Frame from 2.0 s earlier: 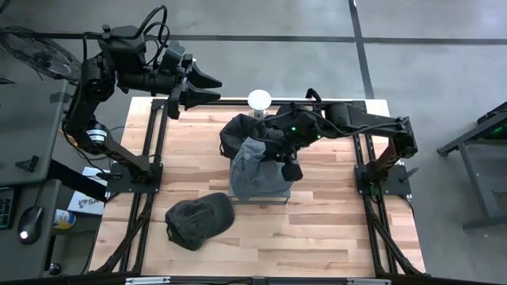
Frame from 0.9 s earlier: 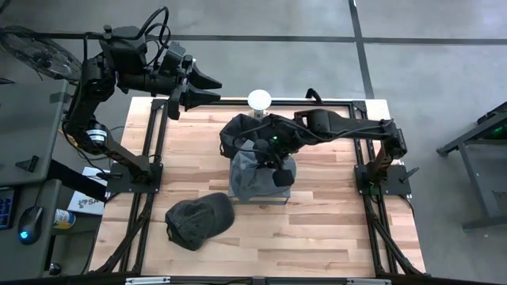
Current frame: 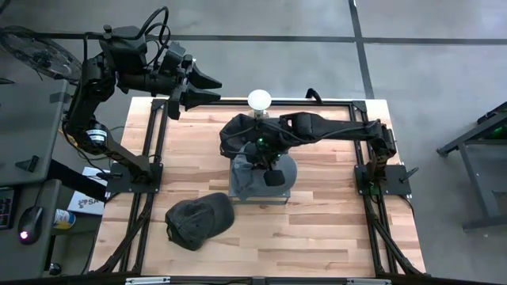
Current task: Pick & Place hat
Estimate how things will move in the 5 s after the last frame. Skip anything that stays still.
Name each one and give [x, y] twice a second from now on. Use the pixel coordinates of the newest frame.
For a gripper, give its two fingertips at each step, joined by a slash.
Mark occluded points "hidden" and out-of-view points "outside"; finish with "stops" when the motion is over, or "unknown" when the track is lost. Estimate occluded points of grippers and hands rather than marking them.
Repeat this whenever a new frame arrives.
robot's left gripper: [222, 87]/[220, 97] [222, 86]/[220, 97] [222, 86]/[221, 97] [222, 87]/[221, 97] [222, 87]/[220, 97] [221, 87]/[221, 97] [217, 92]/[219, 102] [212, 103]/[217, 111] [205, 150]/[210, 160] [193, 177]/[199, 187] [183, 205]/[190, 215]
robot's right gripper: [252, 169]/[252, 169] [246, 169]/[246, 169] [247, 167]/[246, 166] [249, 171]/[247, 163] [258, 156]/[256, 146] [284, 131]/[285, 119] [306, 134]/[306, 123] [304, 148]/[305, 139] [319, 152]/[320, 143] [325, 154]/[326, 146] [326, 162]/[327, 154]

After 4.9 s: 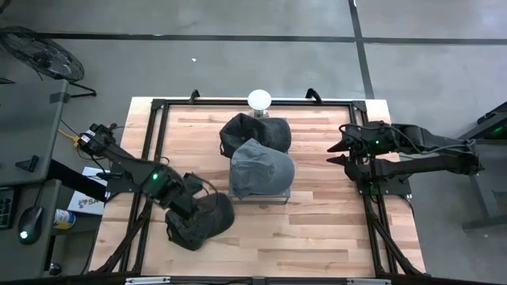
dark gray baseball cap: [199, 220] [199, 220] [199, 220] [199, 220] [197, 219] [194, 220] [200, 222] [202, 228] [204, 228] [204, 229] [207, 233]
robot's left gripper: [184, 198]/[191, 208] [179, 219]/[186, 228] [178, 220]/[184, 229] [180, 222]/[186, 231] [178, 219]/[185, 227] [178, 221]/[179, 223] [184, 226]/[184, 226] [192, 229]/[192, 229] [197, 226]/[197, 226] [200, 223]/[200, 223] [202, 226]/[202, 226]

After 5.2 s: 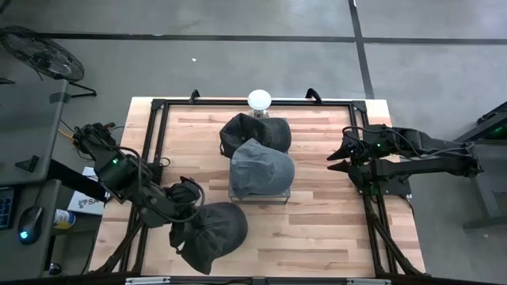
dark gray baseball cap: [208, 234] [208, 234] [207, 221] [217, 189] [240, 156] [263, 140] [271, 131] [272, 125] [274, 118] [276, 112] [281, 111]
robot's left gripper: [201, 226]/[201, 226] [196, 228]/[196, 228] [195, 218]/[195, 218] [199, 179]/[199, 179] [230, 138]/[230, 138] [264, 122]/[264, 122] [273, 114]/[273, 114] [275, 106]/[275, 106] [276, 99]/[276, 99] [279, 99]/[279, 99] [285, 101]/[285, 101]
robot's right gripper: [326, 168]/[326, 160] [326, 168]/[326, 160] [326, 168]/[326, 160] [326, 168]/[326, 160] [321, 162]/[320, 154] [325, 135]/[324, 126] [327, 116]/[322, 112] [323, 108]/[316, 107] [318, 110]/[311, 110] [313, 115]/[307, 114] [314, 118]/[313, 118]

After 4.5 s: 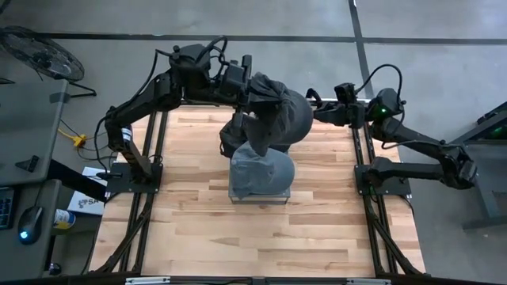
dark gray baseball cap: [276, 112] [281, 111] [285, 110] [281, 111] [275, 112] [269, 113] [261, 119] [261, 121] stops
robot's left gripper: [279, 99]/[279, 99] [285, 101]/[285, 101] [284, 94]/[284, 102] [250, 61]/[253, 80] [227, 73]/[232, 88] [233, 82]/[240, 97] [241, 87]/[248, 101] [242, 86]/[250, 101] [242, 85]/[250, 99] [242, 85]/[250, 99] [246, 91]/[255, 104]
robot's right gripper: [313, 115]/[307, 114] [314, 118]/[313, 118] [314, 121]/[314, 121] [315, 108]/[315, 108] [313, 108]/[313, 108] [291, 115]/[291, 115] [281, 118]/[281, 118] [282, 126]/[282, 126] stops

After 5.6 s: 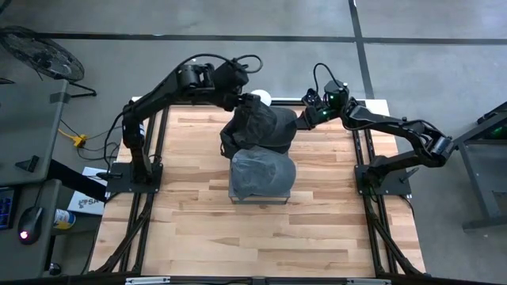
robot's left gripper: [239, 103]/[253, 106] [242, 115]/[255, 117] [247, 119]/[258, 120] [251, 118]/[251, 119] [245, 115]/[245, 115] [249, 116]/[249, 116] [256, 121]/[256, 121] [264, 120]/[264, 120] [262, 121]/[262, 121] [263, 129]/[263, 129] [260, 132]/[262, 133]
robot's right gripper: [285, 126]/[284, 127] [285, 125]/[284, 126] [285, 125]/[284, 126] [286, 125]/[285, 126] [293, 117]/[291, 118] [299, 114]/[297, 112] [293, 114]/[293, 113] [289, 118]/[289, 118] [279, 123]/[279, 123] [273, 127]/[273, 127] [274, 130]/[274, 130]

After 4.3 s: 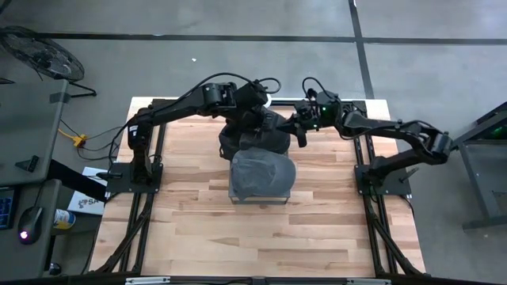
robot's left gripper: [264, 127]/[264, 127] [262, 131]/[264, 131] [252, 126]/[254, 127] [246, 117]/[248, 118] [241, 109]/[243, 111] [229, 97]/[230, 99] [224, 99]/[225, 102] [245, 125]/[245, 128] [218, 134]/[218, 136] [198, 139]/[198, 141] [192, 144]/[193, 146]
robot's right gripper: [274, 126]/[274, 126] [274, 129]/[274, 129] [275, 136]/[275, 136] [275, 134]/[275, 134] [280, 124]/[280, 124] [301, 113]/[301, 113] [334, 123]/[334, 123] [315, 132]/[315, 132] [306, 147]/[306, 147] [313, 144]/[313, 144] [314, 147]/[314, 147]

